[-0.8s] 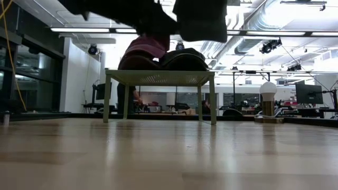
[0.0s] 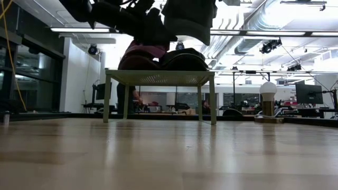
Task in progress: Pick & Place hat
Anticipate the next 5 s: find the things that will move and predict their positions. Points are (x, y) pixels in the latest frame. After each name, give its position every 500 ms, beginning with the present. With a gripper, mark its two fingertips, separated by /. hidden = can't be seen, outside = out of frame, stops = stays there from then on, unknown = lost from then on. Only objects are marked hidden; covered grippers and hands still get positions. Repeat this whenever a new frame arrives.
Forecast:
dark gray baseball cap: (189, 13) (189, 23) (186, 35) (186, 37) (185, 41) (184, 44) stops
robot's left gripper: (168, 43)/(175, 40) (167, 43)/(174, 40) (170, 40)/(175, 37) (171, 41)/(175, 36) (171, 41)/(175, 36) (171, 41)/(175, 36) (171, 41)/(175, 36) (171, 41)/(175, 36) (170, 39)/(174, 34) (151, 25)/(155, 22) (130, 20)/(133, 18)
robot's right gripper: outside outside (185, 17)/(185, 17) (186, 21)/(186, 21) (185, 26)/(185, 26) (182, 38)/(182, 38) (181, 37)/(181, 37) (179, 34)/(182, 38) (182, 18)/(186, 22) outside/(207, 3) (212, 5)/(212, 11)

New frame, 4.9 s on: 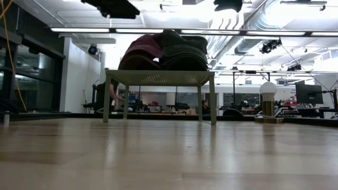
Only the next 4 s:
robot's left gripper: (135, 17)/(139, 13) (120, 36)/(121, 33) (115, 44)/(116, 40) (108, 52)/(107, 46) (101, 54)/(102, 48) (98, 59)/(98, 53) (98, 62)/(97, 56) (95, 71)/(95, 67) (95, 73)/(94, 69)
robot's right gripper: (214, 5)/(214, 11) (205, 25)/(205, 32) (216, 31)/(214, 39) (232, 42)/(229, 51) (242, 46)/(239, 54) (251, 40)/(246, 48) (258, 42)/(250, 50) stops

